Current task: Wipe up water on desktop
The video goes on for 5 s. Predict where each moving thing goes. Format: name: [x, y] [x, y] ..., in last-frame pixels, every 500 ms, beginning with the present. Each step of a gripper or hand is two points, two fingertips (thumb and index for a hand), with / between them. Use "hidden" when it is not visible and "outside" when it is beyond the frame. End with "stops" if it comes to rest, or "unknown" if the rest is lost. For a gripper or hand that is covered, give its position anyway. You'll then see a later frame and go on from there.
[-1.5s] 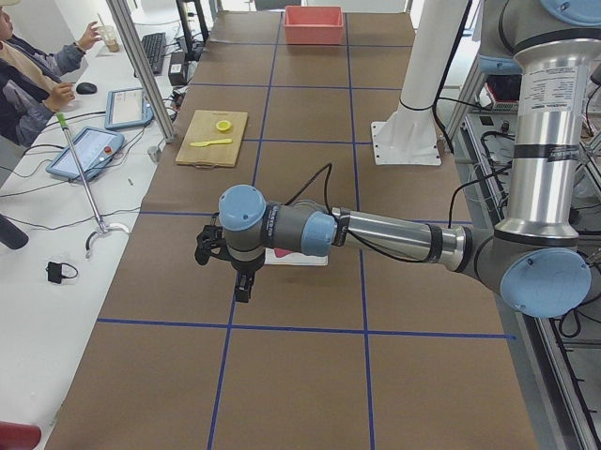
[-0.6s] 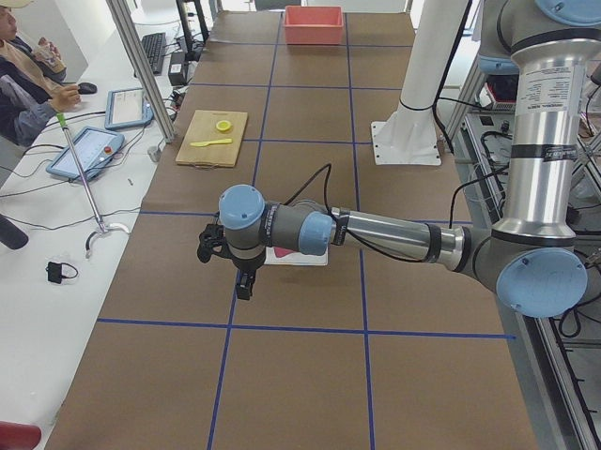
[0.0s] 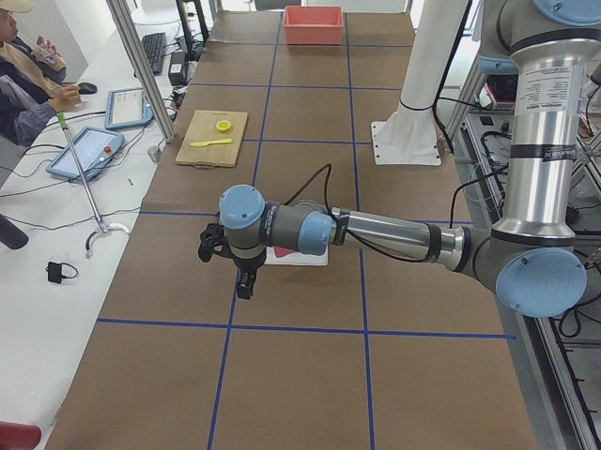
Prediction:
pink cloth: [291, 240] [291, 240] [291, 240] [291, 240] [291, 240] [291, 240] [291, 240] [291, 238] [290, 234] [289, 231] [284, 206]
plastic drink cup with straw: [48, 53] [50, 53] [52, 54] [51, 53] [52, 51] [76, 46] [100, 40] [109, 38] stops
hand on the right: [38, 50]/[41, 38] [38, 49]/[41, 38] [39, 48]/[41, 37] [40, 48]/[44, 37] [44, 48]/[49, 37] [69, 44]/[71, 32] [95, 40]/[93, 26] outside outside outside outside
robot's left gripper: [249, 293]/[258, 262] [248, 289]/[258, 258] [250, 266]/[262, 238] [264, 242]/[269, 215] [276, 236]/[280, 211] [281, 237]/[284, 216] [284, 244]/[286, 220] [283, 241]/[285, 224] [283, 234]/[284, 229] [283, 225]/[283, 225] [275, 200]/[275, 199]

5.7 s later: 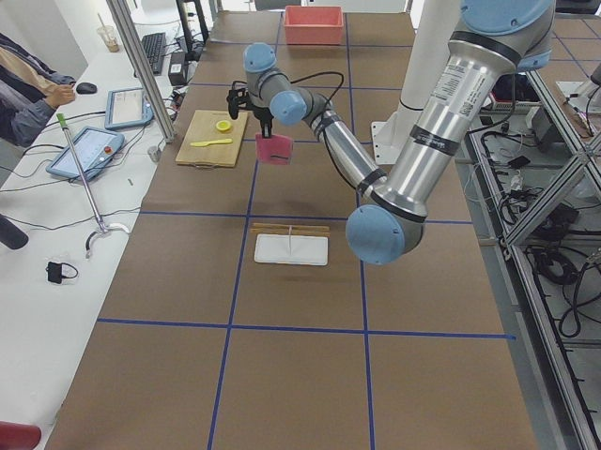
pink cloth: [274, 149] [279, 112] [284, 78] [283, 76] [281, 75] [280, 75] [280, 76] [281, 75] [283, 75] stops
robot's left gripper: [275, 119]/[275, 118] [282, 81]/[282, 80] [280, 68]/[280, 67] [278, 66]/[278, 66] [276, 64]/[276, 64] [275, 66]/[275, 65] [275, 67]/[275, 66] [277, 65]/[277, 65] [278, 64]/[278, 63] stops
robot's right gripper: [312, 3]/outside [307, 5]/[298, 3] [303, 12]/[291, 12] [302, 27]/[289, 27] [303, 51]/[290, 49] [308, 64]/[294, 62] [309, 67]/[295, 64] [304, 65]/[290, 61] [306, 69]/[293, 65] stops

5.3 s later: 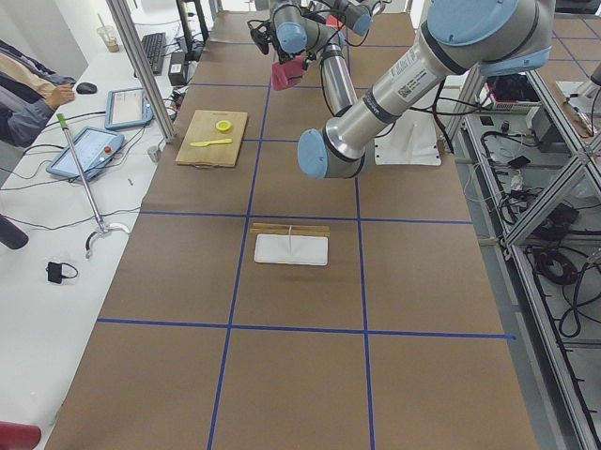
pink cloth: [287, 73] [288, 74] [288, 74] [291, 78] [295, 83] [299, 89] hidden hidden hidden hidden [305, 99]
robot's left gripper: [283, 63]/[282, 63] [283, 62]/[283, 62] [284, 63]/[283, 61] [285, 68]/[275, 53] [273, 84]/[262, 64] [261, 102]/[251, 80] [256, 104]/[247, 82] stops
robot's right gripper: [304, 70]/[294, 67] [301, 70]/[296, 68] [299, 69]/[298, 68] [299, 68]/[298, 68] [298, 71]/[297, 71] [305, 79]/[304, 78] [316, 96]/[315, 96] [328, 113]/[328, 113] [317, 93]/[317, 93] [317, 76]/[317, 75] [313, 96]/[313, 95]

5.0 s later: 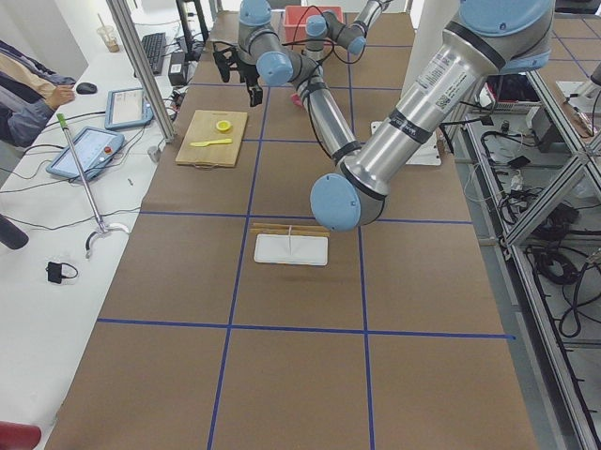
pink cloth: [305, 98] [308, 115] [309, 105] [310, 78] [310, 53] [312, 34] [313, 15] [315, 3] hidden hidden hidden
robot's left gripper: [253, 106]/[244, 84] [253, 106]/[244, 84] [250, 122]/[244, 98] [236, 161]/[238, 137] [230, 198]/[237, 174] [236, 223]/[245, 197] [240, 230]/[248, 205] [241, 231]/[248, 206] [243, 233]/[250, 207] [249, 258]/[260, 231] [262, 284]/[273, 255]
robot's right gripper: [313, 95]/[313, 95] [316, 117]/[316, 116] [311, 111]/[311, 110] [312, 78]/[312, 78] [316, 45]/[316, 45] [319, 12]/[319, 12] outside outside [323, 0]/outside [321, 0]/outside [319, 0]/outside

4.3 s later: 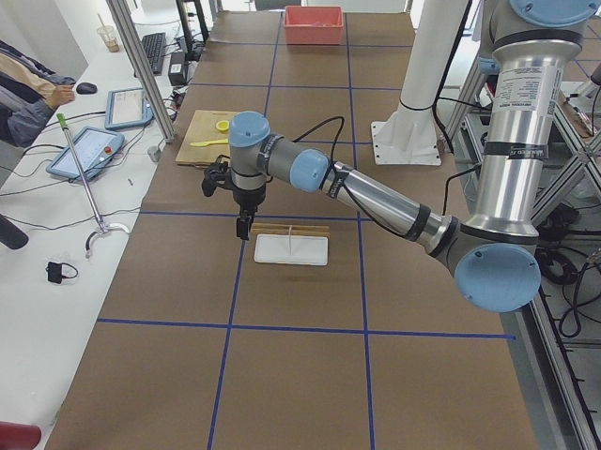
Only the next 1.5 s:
robot's left gripper: [246, 242]/[255, 216] [259, 278]/[269, 249] [268, 298]/[279, 268] [268, 304]/[277, 273]

